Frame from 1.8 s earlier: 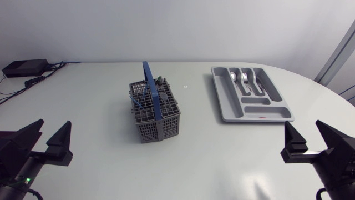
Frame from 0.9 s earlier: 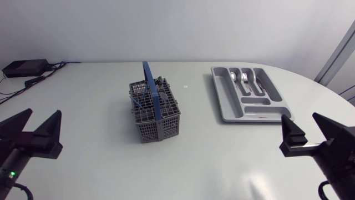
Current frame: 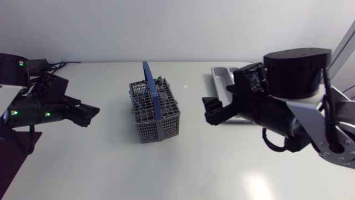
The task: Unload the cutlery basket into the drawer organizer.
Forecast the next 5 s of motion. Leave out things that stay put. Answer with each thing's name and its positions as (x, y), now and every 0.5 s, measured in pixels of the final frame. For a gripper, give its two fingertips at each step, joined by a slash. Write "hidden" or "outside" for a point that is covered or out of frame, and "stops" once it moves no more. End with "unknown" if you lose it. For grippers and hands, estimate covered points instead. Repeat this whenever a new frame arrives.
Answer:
grey cutlery basket with blue handle: (155, 109) (155, 109) (160, 108) (165, 106) (168, 106) (168, 106) (168, 106) (171, 112) (174, 116) (176, 119) (176, 119)
blue chopstick: (139, 106) (139, 106) (149, 105) (158, 104) (164, 104) (164, 104) (166, 104) (183, 110) (189, 114) (192, 118) (192, 118)
blue chopstick: (144, 94) (144, 94) (151, 94) (157, 94) (161, 94) (161, 94) (162, 95) (170, 102) (174, 107) (176, 111) (176, 111)
robot's left gripper: (83, 106)/(103, 116) (96, 111)/(111, 122) (96, 110)/(110, 122) (96, 104)/(110, 117) (108, 93)/(121, 102) (129, 87)/(135, 89) (141, 91)/(145, 93) (141, 107)/(144, 111) (141, 120)/(144, 125) (130, 112)/(137, 126) (162, 111)/(169, 142)
robot's right gripper: (201, 101)/(227, 89) (158, 111)/(180, 98) (146, 113)/(168, 100) (181, 102)/(200, 93) (186, 106)/(205, 95) (201, 116)/(204, 114) (198, 111)/(200, 111) (204, 109)/(206, 108) (206, 110)/(208, 109) (221, 102)/(234, 98) (226, 116)/(245, 106)

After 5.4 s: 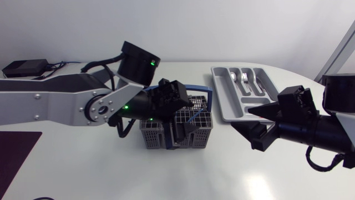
blue chopstick: (192, 118) (192, 118) (192, 117) (191, 115) (196, 93) (211, 76) (222, 96) (224, 100) (218, 104) (235, 105) (246, 97)
robot's left gripper: (193, 110)/(198, 136) (199, 116)/(201, 126) (199, 115)/(200, 119) (198, 115)/(199, 119) (203, 89)/(204, 93) (221, 59)/(223, 63) (232, 87)/(234, 90) (234, 88)/(236, 91) (226, 82)/(228, 85) (173, 26)/(190, 36) (149, 52)/(172, 69)
robot's right gripper: (229, 125)/(248, 112) (230, 131)/(248, 117) (231, 134)/(249, 120) (231, 136)/(249, 121) (230, 136)/(248, 120) (231, 133)/(249, 111) (219, 132)/(232, 106) (213, 116)/(220, 104) (210, 114)/(211, 113) (230, 120)/(230, 119) (244, 105)/(245, 105)

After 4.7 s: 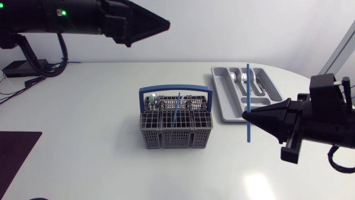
blue chopstick: (248, 103) (244, 93) (231, 92) (223, 97) stops
robot's left gripper: (153, 24)/(173, 35) (152, 79)/(173, 99) (155, 103)/(174, 123) (160, 108)/(181, 125) (162, 104)/(183, 118) (166, 108)/(184, 118) (172, 110)/(180, 115) (175, 112)/(179, 114) (174, 111)/(177, 113) (171, 108)/(180, 113) (169, 112)/(182, 119)
robot's right gripper: (242, 116)/(242, 115) (241, 100)/(241, 100) (230, 96)/(230, 96) (223, 99)/(234, 99) (228, 97)/(245, 94) (227, 120)/(242, 109) (222, 129)/(237, 116) (221, 133)/(235, 118) (211, 145)/(224, 126) (209, 148)/(222, 128) (209, 149)/(222, 128)

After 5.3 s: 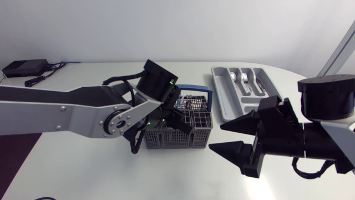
blue chopstick: (176, 111) (177, 110) (177, 110) (175, 98) (174, 84) (189, 100) (195, 102) (195, 104) (196, 106) (221, 94) (234, 89)
robot's left gripper: (172, 114)/(179, 119) (176, 115)/(179, 117) (177, 114)/(179, 115) (177, 100)/(179, 101) (172, 75)/(174, 76) (191, 102)/(193, 103) (197, 99)/(199, 100) (198, 100)/(199, 100) (182, 86)/(199, 89) (140, 66)/(163, 70) (125, 92)/(146, 106)
robot's right gripper: (207, 148)/(220, 128) (207, 149)/(220, 129) (208, 146)/(218, 126) (207, 148)/(215, 126) (210, 140)/(219, 116) (199, 133)/(207, 112) (194, 122)/(201, 111) (192, 118)/(195, 114) (189, 123)/(190, 123) (234, 100)/(234, 100) (232, 98)/(233, 98)

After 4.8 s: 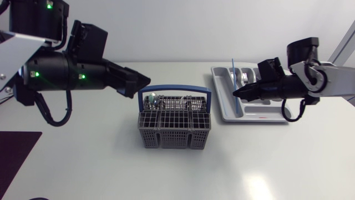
grey cutlery basket with blue handle: (174, 120) (174, 120) (174, 120) (174, 120) (174, 120) (174, 125) (173, 131) (174, 134) (172, 134) (163, 135) (162, 135)
blue chopstick: (235, 87) (232, 92) (228, 98) (227, 100) (227, 100) (227, 100) (227, 100) (227, 100) (227, 100) hidden (227, 100)
robot's left gripper: (130, 78)/(153, 88) (120, 108)/(140, 124) (126, 134)/(142, 154) (139, 157)/(141, 164) (146, 156)/(147, 159) (142, 138)/(143, 141) (143, 129)/(144, 131) (134, 115)/(136, 117) (143, 109)/(145, 111) (161, 99)/(163, 101) (118, 98)/(127, 108)
robot's right gripper: (233, 95)/(234, 95) (232, 99)/(234, 98) (221, 88)/(231, 87) (204, 86)/(205, 86) (199, 97)/(200, 97) (205, 113)/(205, 113) (199, 136)/(199, 136) (210, 126)/(210, 126) (204, 144)/(204, 144) (183, 154)/(183, 154) (207, 116)/(211, 114)

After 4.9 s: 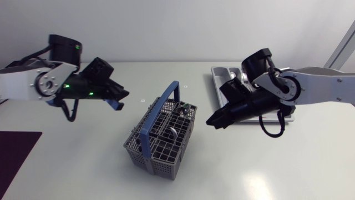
grey cutlery basket with blue handle: (161, 135) (164, 134) (166, 132) (167, 131) (164, 128) (164, 124) (165, 123) stops
robot's left gripper: (125, 93)/(132, 99) (116, 141)/(121, 165) (133, 154)/(135, 165) (134, 140)/(135, 144) (134, 117)/(136, 120) (134, 115)/(136, 119) (135, 114)/(137, 117) (109, 98)/(119, 110) (113, 122)/(122, 140) (143, 122)/(152, 133) (147, 117)/(161, 126)
robot's right gripper: (206, 125)/(207, 124) (200, 103)/(207, 101) (194, 105)/(196, 104) (201, 116)/(201, 116) (198, 134)/(198, 134) (199, 129)/(199, 129) (199, 125)/(199, 125) (210, 118)/(220, 113) (215, 129)/(222, 125) (213, 132)/(221, 127) (214, 133)/(224, 126)

